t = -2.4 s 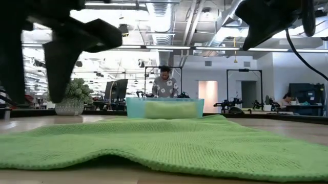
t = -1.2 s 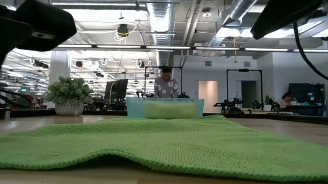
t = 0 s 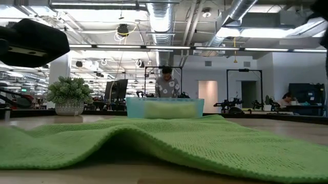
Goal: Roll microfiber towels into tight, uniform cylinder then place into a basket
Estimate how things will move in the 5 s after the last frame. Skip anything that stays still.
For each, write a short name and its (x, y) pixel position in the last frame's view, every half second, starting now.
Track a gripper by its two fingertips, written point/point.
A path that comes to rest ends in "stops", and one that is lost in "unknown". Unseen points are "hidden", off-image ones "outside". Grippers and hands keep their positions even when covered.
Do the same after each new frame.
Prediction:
green microfiber towel: (166, 142) (166, 142) (167, 141) (167, 141) (167, 141) (165, 143) (167, 113) (165, 83) (166, 97) (166, 109) (167, 113)
robot's left gripper: outside outside outside outside outside outside outside outside (73, 25)/(73, 25) (101, 66)/(101, 66) (112, 77)/(112, 77)
robot's right gripper: outside/(314, 50) outside/(325, 58) outside outside outside outside (327, 47)/(327, 48) outside (262, 30)/(262, 30) (241, 88)/(241, 88) (242, 93)/(242, 93)

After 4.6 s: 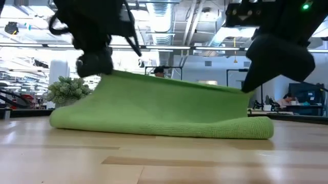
green microfiber towel: (166, 111) (167, 113) (169, 119) (169, 122) (169, 124) (168, 126) (168, 126) (168, 126) (158, 125) (135, 122) (136, 122)
robot's left gripper: (106, 71)/(106, 71) (112, 79)/(112, 79) (113, 86)/(113, 88) (111, 85)/(111, 91) (103, 87)/(102, 93) (141, 92)/(143, 96) (164, 105)/(167, 108) (156, 123)/(158, 125) (143, 124)/(143, 128) (158, 108)/(159, 112) (178, 109)/(180, 112)
robot's right gripper: (241, 93)/(241, 93) (240, 94)/(241, 94) (237, 96)/(237, 96) (229, 99)/(229, 98) (231, 103)/(234, 96) (241, 68)/(246, 62) (239, 60)/(244, 54) (241, 69)/(246, 63) stops

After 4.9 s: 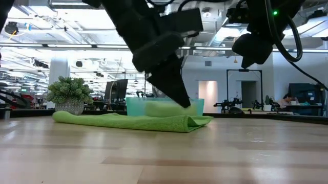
green microfiber towel: (135, 122) (137, 123) (117, 126) (84, 128) (69, 127) (67, 127) stops
robot's left gripper: (182, 102)/(184, 105) (169, 124)/(169, 129) (90, 144)/(76, 152) outside outside outside outside outside outside outside outside
robot's right gripper: (241, 70)/(246, 63) (240, 70)/(245, 64) (238, 71)/(243, 65) (230, 75)/(235, 69) (202, 78)/(207, 74) (178, 58)/(181, 57) (166, 39)/(166, 40) (133, 67)/(136, 64) (124, 73)/(127, 70) (97, 26)/(105, 32) outside

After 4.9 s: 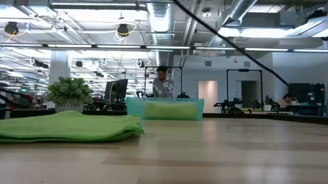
robot's right gripper: outside outside outside outside outside outside (115, 32)/(117, 37) (116, 54)/(117, 55) (118, 58)/(119, 59) (121, 66)/(122, 66) (120, 66)/(122, 66)

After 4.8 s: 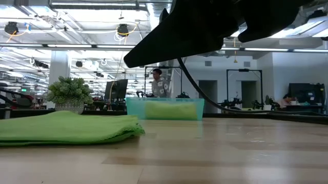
robot's right gripper: (121, 67)/(122, 66) (120, 66)/(122, 66) (120, 66)/(122, 66) (119, 68)/(120, 69) (133, 87)/(130, 84) (129, 98)/(126, 94) (126, 142)/(124, 130) (132, 146)/(130, 136) (132, 142)/(132, 141) stops

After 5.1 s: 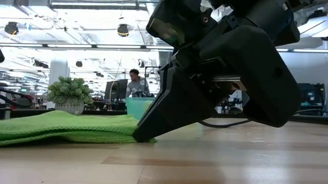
green microfiber towel: (67, 128) (67, 128) (67, 128) (67, 128) (67, 128) (67, 126) (69, 108) (71, 90) (72, 79) (69, 97) (70, 104)
robot's left gripper: outside outside outside outside outside outside outside outside outside (7, 57)/(7, 57) (20, 79)/(20, 79)
robot's right gripper: (132, 143)/(132, 142) (132, 144)/(132, 143) (133, 145)/(133, 144) (133, 143)/(132, 142) (132, 142)/(132, 142) (136, 141)/(136, 140) (148, 104)/(148, 104) (151, 41)/(151, 41) (140, 23)/(140, 23) (131, 58)/(131, 57) (132, 76)/(132, 76)

